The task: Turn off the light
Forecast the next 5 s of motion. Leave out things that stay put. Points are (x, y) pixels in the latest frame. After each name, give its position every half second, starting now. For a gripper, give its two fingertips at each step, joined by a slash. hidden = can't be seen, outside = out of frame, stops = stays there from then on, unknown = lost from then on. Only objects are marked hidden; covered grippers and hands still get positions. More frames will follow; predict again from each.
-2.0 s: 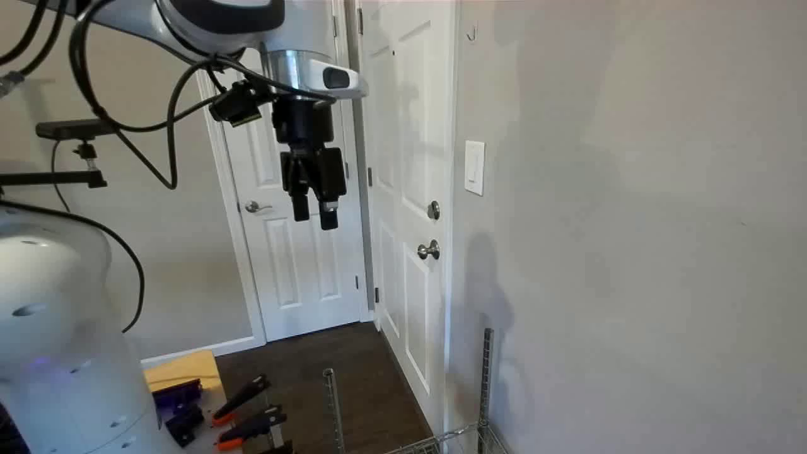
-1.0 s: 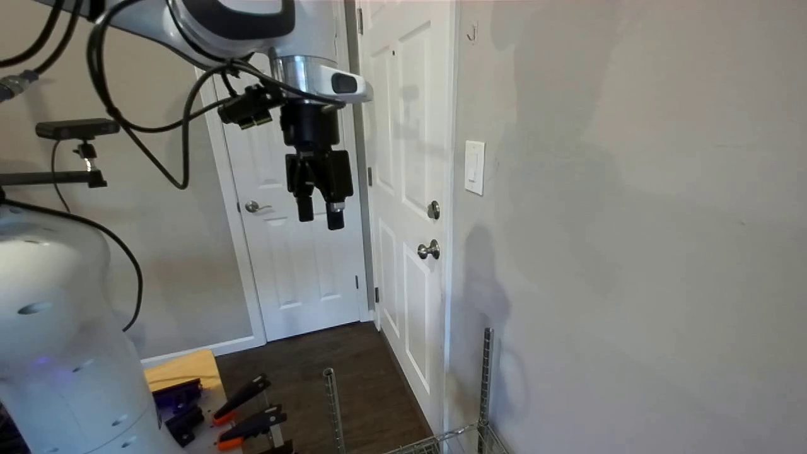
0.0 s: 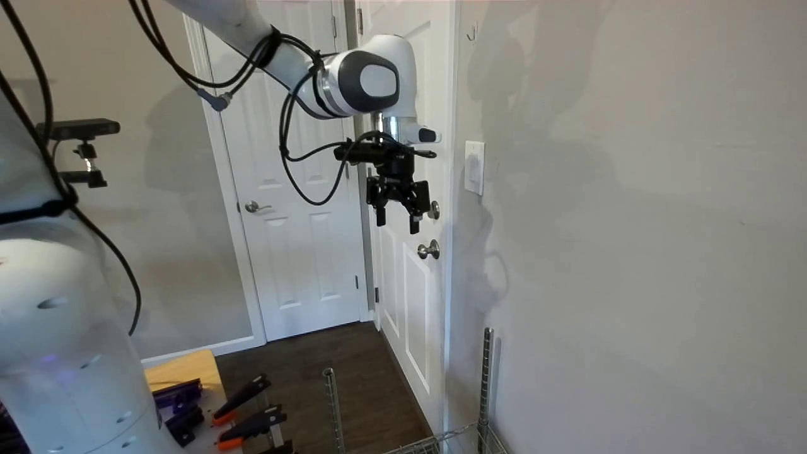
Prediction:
gripper: (413, 234)/(383, 227) (435, 226)/(406, 221) (443, 204)/(414, 202) (441, 192)/(412, 191) (443, 186)/(415, 188) (444, 188)/(416, 189) (441, 184)/(413, 186) (461, 165)/(434, 169) (459, 176)/(433, 176) (465, 171)/(441, 168) (464, 179)/(440, 175)

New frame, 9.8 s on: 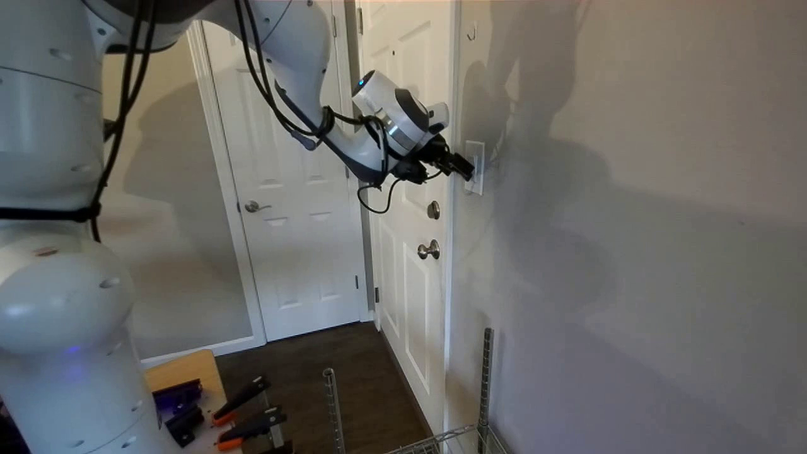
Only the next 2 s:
gripper: (472, 180)/(451, 174) (469, 178)/(449, 170) (452, 180)/(436, 168) (431, 201)/(423, 184) (430, 201)/(424, 184)

